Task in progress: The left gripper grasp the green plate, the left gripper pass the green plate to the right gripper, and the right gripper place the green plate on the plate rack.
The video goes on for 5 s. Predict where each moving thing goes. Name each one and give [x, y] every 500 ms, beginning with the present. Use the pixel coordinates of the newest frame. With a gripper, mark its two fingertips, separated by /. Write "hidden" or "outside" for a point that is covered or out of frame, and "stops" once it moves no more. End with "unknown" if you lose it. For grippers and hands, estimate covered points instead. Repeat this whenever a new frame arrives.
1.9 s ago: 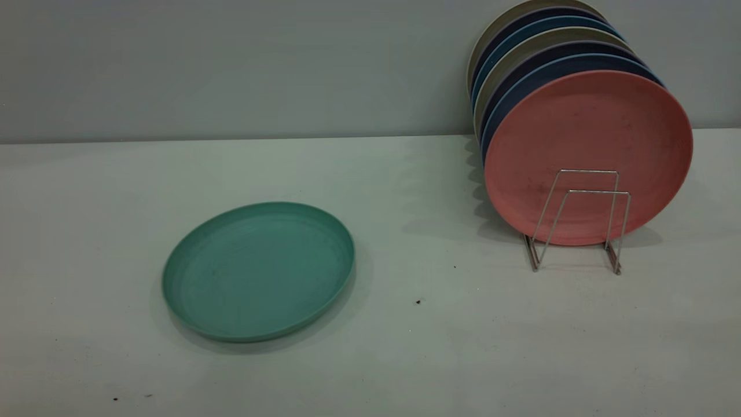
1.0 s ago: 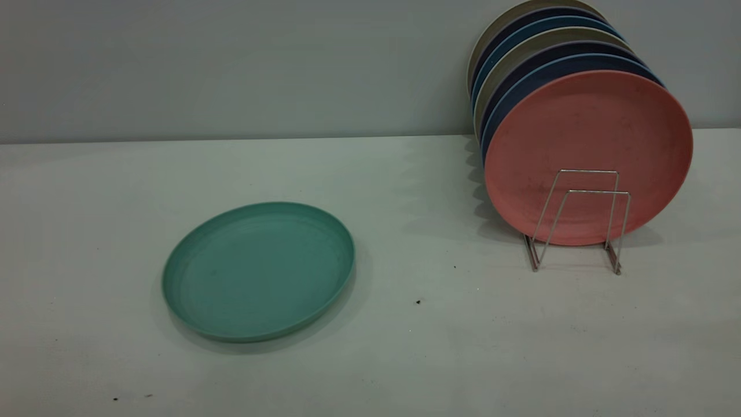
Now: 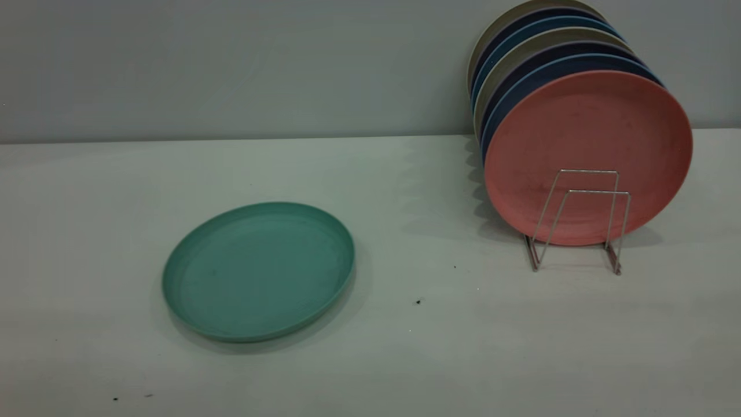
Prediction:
green plate: [258, 271] [258, 271] [258, 271] [258, 271] [258, 271] [258, 271] [261, 272] [265, 240] [283, 220] [304, 220] [324, 224]
robot's left gripper: outside outside outside/[20, 123] [68, 205]/[113, 194] [138, 248]/[175, 238] [168, 277]/[201, 265] [185, 276]/[188, 275] [188, 222]/[189, 221] [206, 206]/[207, 206] [237, 208]/[238, 207] [253, 211]/[254, 211]
robot's right gripper: outside outside [575, 48]/[613, 54] [398, 176]/[438, 176] [394, 201]/[432, 200] [395, 198]/[433, 196] [383, 182]/[423, 186] [403, 154]/[437, 172] [413, 164]/[441, 187] [402, 176]/[429, 202] [410, 198]/[417, 204]

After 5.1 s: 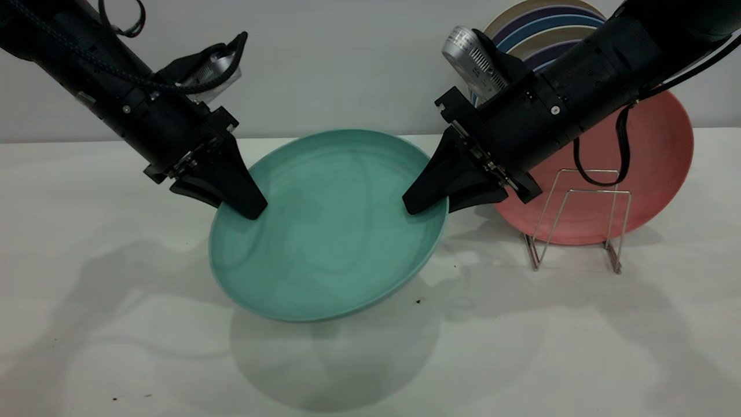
green plate: [329, 225] [343, 183] [357, 142] [433, 103] [575, 41] [602, 76] [612, 89] [598, 135] [597, 165] [599, 176] [599, 176]
robot's left gripper: [253, 211]/[258, 209] [237, 193]/[266, 177] [169, 90]/[196, 80] [124, 13]/[150, 5] [123, 17]/[149, 10] [124, 18]/[150, 11] [124, 18]/[151, 10] [125, 17]/[151, 9] [125, 17]/[152, 9] outside outside
robot's right gripper: [412, 203]/[417, 208] [420, 182]/[423, 183] [444, 124]/[446, 124] [502, 42]/[503, 41] outside outside [665, 19]/[666, 15] [647, 55]/[648, 52] [635, 78]/[648, 46] [637, 32]/[669, 17] outside

